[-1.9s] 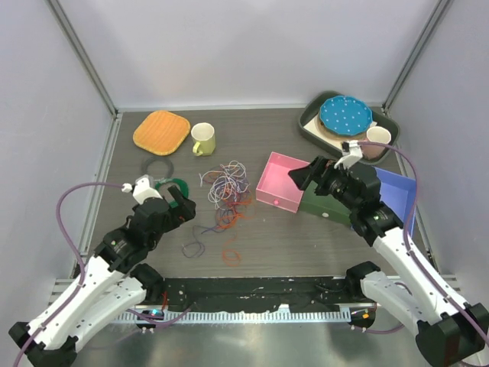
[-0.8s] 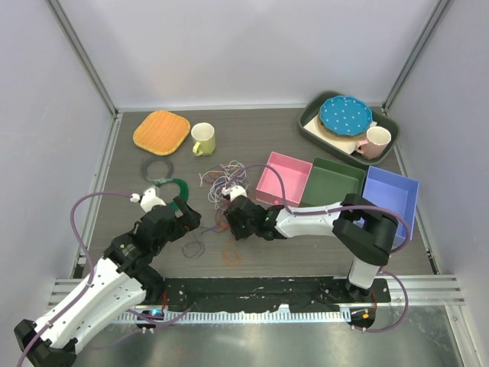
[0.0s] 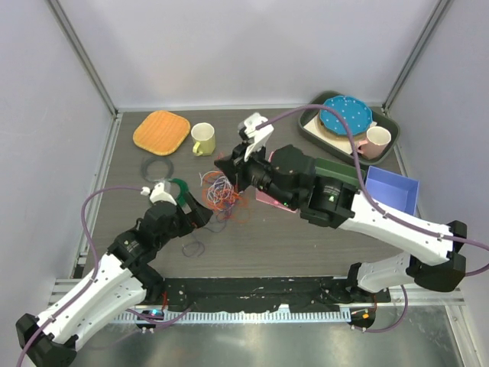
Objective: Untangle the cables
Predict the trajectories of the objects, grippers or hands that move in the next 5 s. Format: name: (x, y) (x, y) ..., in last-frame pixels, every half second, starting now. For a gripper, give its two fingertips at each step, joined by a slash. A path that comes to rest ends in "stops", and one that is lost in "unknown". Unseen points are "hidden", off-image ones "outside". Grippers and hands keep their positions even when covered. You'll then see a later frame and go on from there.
orange cable: (228, 191) (227, 171) (228, 152) (227, 144) (222, 139) (212, 134) (238, 136) (267, 138) (281, 136) (287, 146) (288, 157)
orange cable: (221, 192) (225, 191) (230, 191) (231, 187) (230, 187) (224, 204) (221, 213) stops
orange cable: (235, 207) (237, 207) (240, 206) (238, 197) (233, 192) (227, 207) (224, 216) stops
purple cable: (225, 196) (228, 202) (231, 209) (229, 196) (225, 185) (225, 198) (225, 206) stops
purple cable: (206, 228) (209, 229) (211, 230) (210, 222) (207, 216) (204, 225) (202, 230) stops
robot's left gripper: (190, 221)/(211, 211) (201, 215)/(223, 208) (230, 180)/(250, 189) (244, 166)/(245, 167) (190, 88)/(191, 88) (192, 50)/(193, 51) (241, 98)/(242, 98) (290, 120)/(290, 121) (302, 86)/(303, 87) (292, 127)/(293, 127) (298, 121)/(299, 121)
robot's right gripper: (217, 162)/(217, 161) (237, 101)/(237, 100) (233, 100)/(233, 100) (243, 109)/(244, 109) (250, 148)/(250, 148) (220, 158)/(220, 158) (263, 146)/(263, 146) (304, 150)/(305, 150) (306, 147)/(306, 147) (305, 151)/(305, 151) (304, 162)/(305, 162)

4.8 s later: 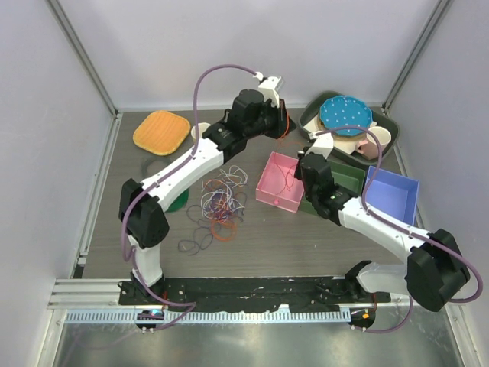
orange cable: (287, 156) (290, 160) (290, 159) (301, 160) (290, 177) (289, 181) (289, 182) (290, 182) (290, 182) (290, 182) hidden
orange cable: (221, 213) (221, 213) (221, 213) (221, 213) (221, 213) (221, 213) (221, 213) (221, 213) (221, 213) (220, 207) (217, 174)
robot's left gripper: (296, 126)/(296, 126) (302, 128)/(302, 128) (308, 120)/(309, 120) (320, 122)/(320, 122) (285, 152)/(286, 152) (286, 156)/(293, 159) (268, 157)/(292, 168) (191, 179)/(219, 174) (172, 219)/(193, 204) (173, 219)/(193, 204) (176, 222)/(196, 208)
robot's right gripper: (303, 158)/(303, 158) (295, 169)/(313, 171) (309, 171)/(333, 176) (316, 175)/(341, 182) (316, 176)/(340, 183) (318, 176)/(342, 183) (316, 176)/(341, 184) (266, 198)/(289, 192) (226, 232)/(244, 225) (228, 231)/(228, 231) (214, 186)/(214, 186)

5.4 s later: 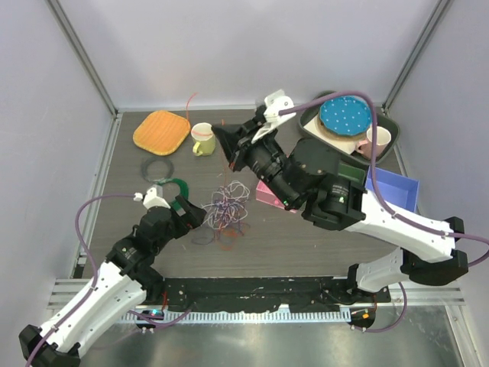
orange cable: (214, 147) (217, 125) (218, 131) (219, 142) (202, 154) (187, 154) (193, 148) (221, 150) (227, 159) (273, 148) (315, 167)
orange cable: (230, 232) (247, 248) (248, 249) (248, 248) (245, 242) (249, 245) (255, 247) stops
purple cable: (228, 213) (243, 228) (246, 229) (242, 228) (229, 227) (231, 230) (241, 234) (250, 236) stops
purple cable: (215, 229) (224, 240) (225, 241) (224, 240) (217, 239) (215, 239) (220, 241) (227, 242) stops
white cable: (228, 205) (239, 222) (242, 223) (238, 222) (227, 218) (233, 218) (243, 220) (247, 223) stops
robot's left gripper: (184, 222)/(204, 211) (198, 218)/(218, 211) (231, 208)/(246, 221) (239, 185)/(239, 185) (201, 134)/(201, 134) (193, 107)/(194, 107) (179, 89)/(180, 89) (231, 131)/(232, 131) (252, 154)/(252, 154) (223, 172)/(246, 183) (206, 209)/(230, 206)
robot's right gripper: (214, 127)/(215, 126) (214, 105)/(214, 104) (216, 111)/(216, 111) (231, 125)/(232, 125) (229, 216)/(247, 192) (214, 224)/(220, 215) (225, 232)/(239, 215) (222, 201)/(243, 176) (231, 157)/(231, 156) (266, 150)/(267, 150) (347, 153)/(347, 153)

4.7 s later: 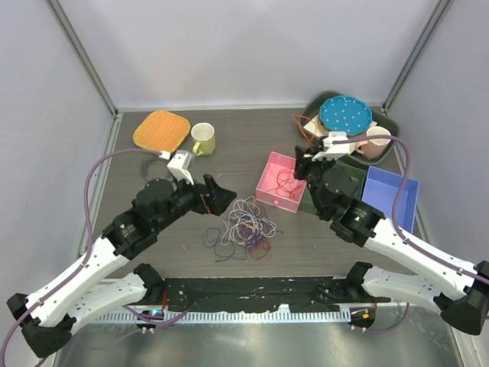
orange cable: (297, 141) (324, 182) (315, 160) (296, 160) (284, 177) stops
orange cable: (255, 243) (255, 243) (255, 243) (255, 243) (255, 243) (255, 243) (255, 243) (256, 243) (248, 235) (234, 224) (231, 223)
purple cable: (252, 237) (252, 237) (252, 237) (252, 237) (252, 237) (252, 237) (251, 235) (249, 231) (256, 213) (288, 178) (354, 121)
purple cable: (228, 242) (228, 242) (228, 242) (228, 242) (228, 242) (228, 242) (228, 242) (228, 242) (224, 239) (218, 236) (217, 236)
white cable: (248, 222) (248, 222) (248, 222) (248, 222) (248, 222) (247, 222) (244, 221) (241, 219) (226, 216) (207, 215) (202, 216)
robot's left gripper: (212, 187)/(235, 192) (208, 210)/(232, 207) (211, 215)/(235, 211) (217, 223)/(241, 219) (218, 227)/(242, 222) (216, 227)/(239, 223) (220, 234)/(236, 231) (224, 230)/(224, 230) (187, 218)/(187, 218) (154, 227)/(155, 226) (150, 229)/(151, 228)
robot's right gripper: (298, 147)/(298, 147) (355, 159)/(356, 159) (336, 134)/(336, 134) (303, 154)/(304, 154) (284, 177)/(294, 177) (262, 185)/(281, 178) (267, 235)/(277, 218) (264, 222)/(264, 222) (297, 171)/(298, 171) (358, 129)/(358, 129) (412, 78)/(412, 79)

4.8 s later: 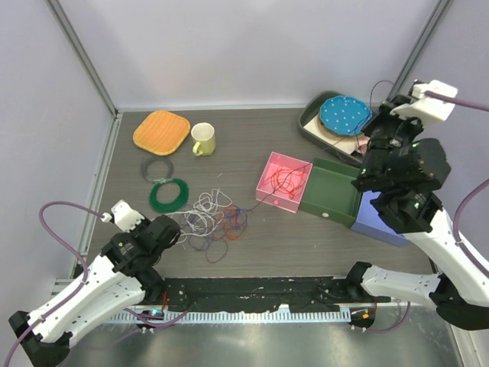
purple cable: (322, 151) (405, 71) (345, 82) hidden hidden hidden (405, 172) hidden hidden (380, 210) (381, 209)
robot's left gripper: (151, 228)/(152, 227) (144, 236)/(163, 217) (163, 224)/(186, 209) (168, 223)/(192, 210) (169, 222)/(193, 209) (169, 222)/(193, 209) (173, 222)/(197, 211) (176, 222)/(200, 211) stops
robot's right gripper: (392, 98)/(392, 98) (425, 54)/(426, 55) (362, 71)/(363, 71) (378, 78)/(378, 78) (375, 104)/(375, 104) (374, 113)/(375, 113) (403, 151)/(403, 151) (397, 175)/(397, 175) (423, 197)/(423, 197) (408, 196)/(408, 196) (388, 190)/(408, 207)

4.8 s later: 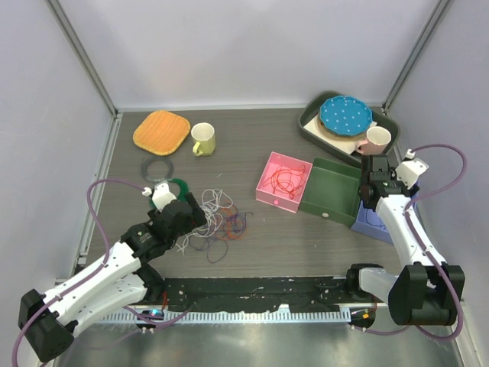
orange cable: (231, 222) (231, 222) (231, 222) (231, 222) (222, 212) (206, 205) (195, 214) (198, 218) stops
purple cable: (218, 236) (218, 236) (218, 236) (217, 236) (222, 219) (230, 205) (239, 205) (238, 196) stops
white cable: (205, 218) (205, 218) (205, 218) (204, 218) (193, 216) (178, 216) (172, 223) (175, 231) (174, 236) stops
robot's left gripper: (178, 222)/(203, 211) (178, 223)/(203, 212) (190, 226)/(214, 217) (197, 226)/(216, 218) (202, 219)/(202, 218) (162, 217)/(162, 216) (143, 223)/(144, 223) (164, 214)/(186, 198) (226, 198)/(244, 206) (243, 190)/(259, 199) (247, 186)/(247, 186)
robot's right gripper: (392, 196)/(404, 207) (342, 168)/(367, 179) (251, 230)/(257, 208) (241, 223)/(242, 200) (239, 202)/(239, 202) (298, 155)/(299, 155) (346, 151)/(346, 151) (279, 129)/(279, 129) (266, 148)/(266, 148) (276, 148)/(277, 148) (280, 148)/(280, 148)

